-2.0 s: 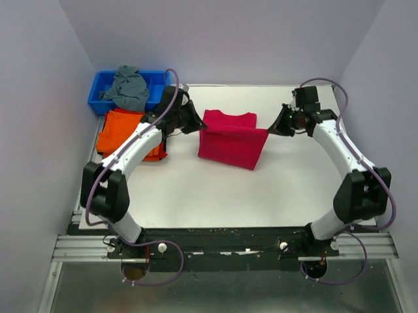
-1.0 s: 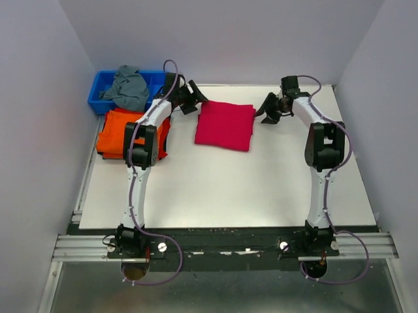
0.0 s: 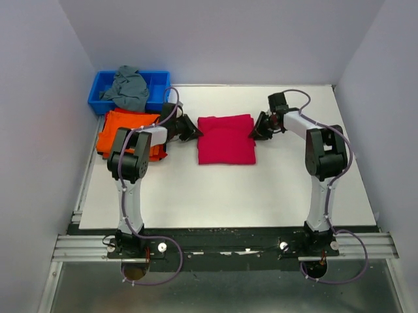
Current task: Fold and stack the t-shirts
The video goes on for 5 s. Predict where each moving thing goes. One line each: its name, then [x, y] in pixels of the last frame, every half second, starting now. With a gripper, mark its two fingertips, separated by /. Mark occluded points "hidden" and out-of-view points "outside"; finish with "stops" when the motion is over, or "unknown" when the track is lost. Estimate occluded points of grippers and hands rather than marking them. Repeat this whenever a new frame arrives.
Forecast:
crimson t-shirt: [226, 140] [228, 169] [229, 175] [229, 175] [229, 175] [229, 175] [229, 174] [229, 173] [228, 176] stops
robot's left gripper: [201, 135]/[202, 134] [193, 166]/[199, 162] [193, 148]/[199, 146] [195, 150]/[201, 148] [205, 147]/[206, 146] [203, 149]/[207, 148] [204, 150]/[204, 150] [203, 146]/[203, 146] [199, 157]/[199, 157] [192, 181]/[192, 181] [194, 187]/[194, 187]
robot's right gripper: [249, 138]/[252, 140] [254, 173]/[260, 175] [257, 155]/[263, 157] [254, 151]/[259, 152] [255, 150]/[255, 150] [254, 150]/[254, 150] [253, 150]/[254, 150] [257, 151]/[257, 151] [267, 164]/[267, 164] [270, 193]/[270, 193] [271, 200]/[271, 200]

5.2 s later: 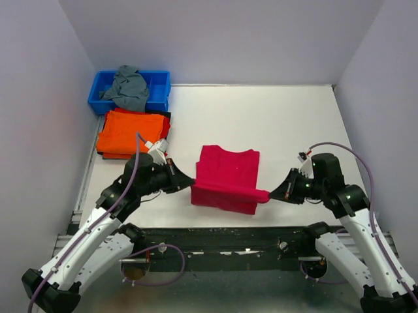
crimson t-shirt: [227, 180] [228, 177] [228, 174] [228, 173] [228, 173] [224, 172] [214, 168] [188, 153] [150, 129] [137, 130] [128, 130]
robot's left gripper: [194, 180]/[194, 180] [200, 161]/[200, 161] [201, 143]/[209, 139] [198, 146]/[209, 141] [200, 152]/[209, 149] [207, 148]/[207, 148] [196, 142]/[196, 142] [161, 129]/[161, 129] [104, 105]/[104, 105] [90, 111]/[90, 111] [92, 105]/[92, 105]
robot's right gripper: [270, 195]/[270, 195] [267, 178]/[267, 178] [260, 149]/[265, 151] [257, 157]/[269, 163] [251, 157]/[260, 161] [246, 155]/[246, 155] [242, 154]/[242, 154] [211, 142]/[211, 142] [169, 114]/[169, 114] [150, 120]/[150, 120] [147, 117]/[147, 117]

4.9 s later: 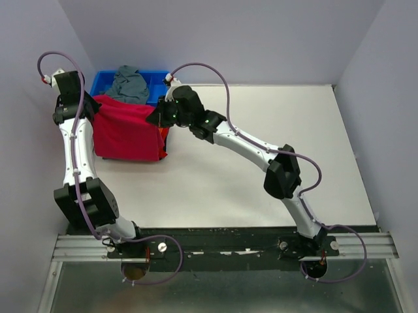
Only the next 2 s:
robot's left gripper: [91, 108]/[91, 108] [98, 109]/[107, 101] [97, 95]/[109, 85] [158, 119]/[175, 111] [185, 161]/[202, 163]
robot's right gripper: [147, 120]/[147, 120] [149, 114]/[161, 116] [164, 116]/[175, 117] [212, 138]/[228, 134] [262, 161]/[279, 158]

